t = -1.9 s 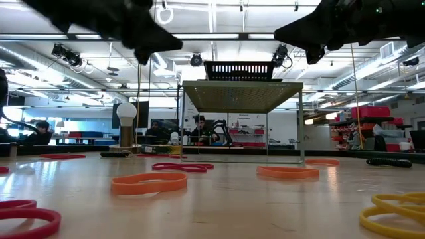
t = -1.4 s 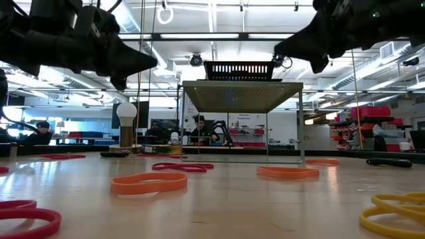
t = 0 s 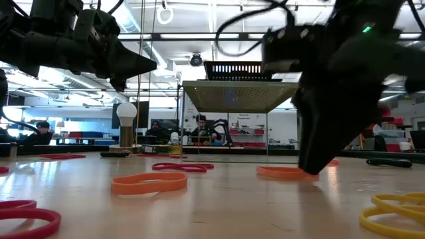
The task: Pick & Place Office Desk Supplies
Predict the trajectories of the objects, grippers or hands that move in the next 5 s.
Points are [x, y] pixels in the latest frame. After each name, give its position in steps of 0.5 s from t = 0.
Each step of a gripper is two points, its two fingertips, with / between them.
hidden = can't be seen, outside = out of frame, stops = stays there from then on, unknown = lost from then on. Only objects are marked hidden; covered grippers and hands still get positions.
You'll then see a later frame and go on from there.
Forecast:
orange rubber band: [288, 173] [288, 173] [288, 172] [273, 97] [252, 26] hidden hidden hidden hidden hidden hidden
robot's right gripper: [308, 172]/[302, 168] [308, 175]/[305, 174] [308, 174]/[308, 174] [271, 72]/[271, 72] [247, 2]/[247, 2] [258, 73]/[258, 73] [253, 93]/[254, 93] [255, 69]/[259, 70] [269, 46]/[269, 47] [287, 43]/[287, 43] [299, 54]/[299, 54]

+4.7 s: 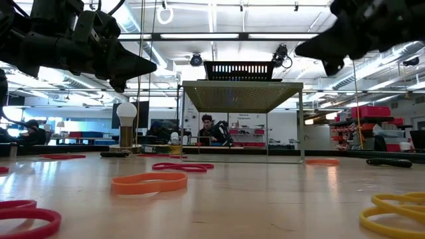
robot's left gripper: [156, 67]/[156, 66] [156, 67]/[156, 66] [156, 67]/[156, 66] [157, 61]/[157, 60] [165, 45]/[165, 43] [146, 44]/[146, 43] [118, 65]/[117, 64] outside outside outside outside
robot's right gripper: [297, 51]/[296, 51] [295, 57]/[294, 57] [290, 60]/[290, 60] [285, 60]/[285, 60] [285, 60]/[285, 60] [290, 61]/[290, 61] [293, 67]/[293, 68] [296, 70]/[295, 70] [296, 71]/[295, 71] [296, 71]/[296, 71] [297, 76]/[297, 77]

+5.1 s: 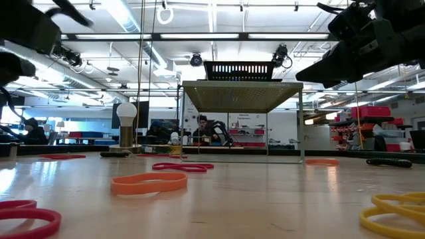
red rubber band: hidden hidden [13, 143] [100, 118] [209, 102] [251, 94] [256, 83] [248, 82] [239, 81] [232, 77] [226, 72]
robot's left gripper: outside outside outside [123, 66]/[123, 66] [221, 53]/[221, 52] [245, 42]/[245, 42] [249, 38]/[249, 37] [242, 33]/[243, 31] [213, 40]/[216, 35] [166, 64]/[165, 59] [145, 71]/[147, 66]
robot's right gripper: [297, 77]/[297, 77] [297, 77]/[297, 77] [297, 77]/[297, 77] [297, 77]/[297, 77] [303, 61]/[296, 67] [268, 63]/[259, 71] [244, 51]/[236, 62] [238, 57]/[238, 58] [239, 59]/[238, 59] [236, 65]/[236, 65] [232, 55]/[232, 55]

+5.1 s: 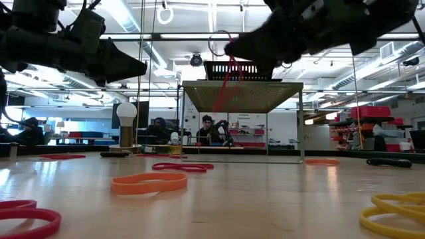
red rubber band: [225, 70] [224, 16] [264, 10] [257, 61] hidden hidden hidden hidden hidden hidden hidden
robot's left gripper: [146, 72]/[147, 68] [146, 73]/[147, 69] [146, 74]/[147, 70] [146, 75]/[147, 71] [146, 75]/[147, 71] [146, 75]/[147, 71] [146, 75]/[147, 71] [146, 75]/[147, 71] [146, 75]/[147, 71] [146, 73]/[148, 67] [148, 66]/[147, 58]
robot's right gripper: [227, 48]/[227, 48] outside outside [257, 54]/[257, 54] [252, 78]/[253, 79] [253, 79]/[260, 80] [262, 50]/[263, 50] [288, 42]/[288, 42] [301, 58]/[301, 58] [325, 78]/[325, 79] [349, 96]/[349, 96]

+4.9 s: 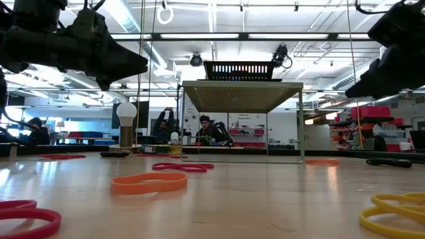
robot's left gripper: [148, 68]/[148, 61] [148, 64]/[146, 56] [147, 62]/[146, 57] [147, 64]/[147, 62] [145, 72]/[145, 71] stops
robot's right gripper: [348, 94]/[348, 94] [337, 90]/[337, 90] [340, 95]/[340, 95] [354, 106]/[353, 106] [397, 88]/[384, 91] outside outside outside outside [324, 25]/[321, 27] [245, 46]/[246, 46]

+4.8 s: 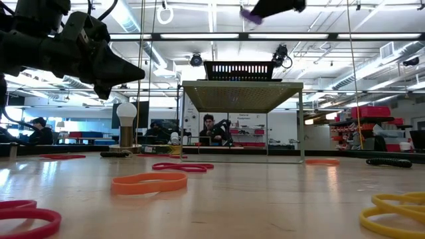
robot's left gripper: [145, 75]/[144, 73] [145, 75]/[144, 73] [145, 75]/[145, 73] [145, 74]/[145, 73] [152, 55]/[151, 53] [107, 67]/[106, 66] outside outside outside outside outside
robot's right gripper: [250, 20]/[251, 20] [246, 71]/[247, 72] [247, 53]/[253, 55] [302, 56]/[302, 56] [337, 82]/[337, 82] [330, 117]/[330, 117] [330, 120]/[329, 120] stops

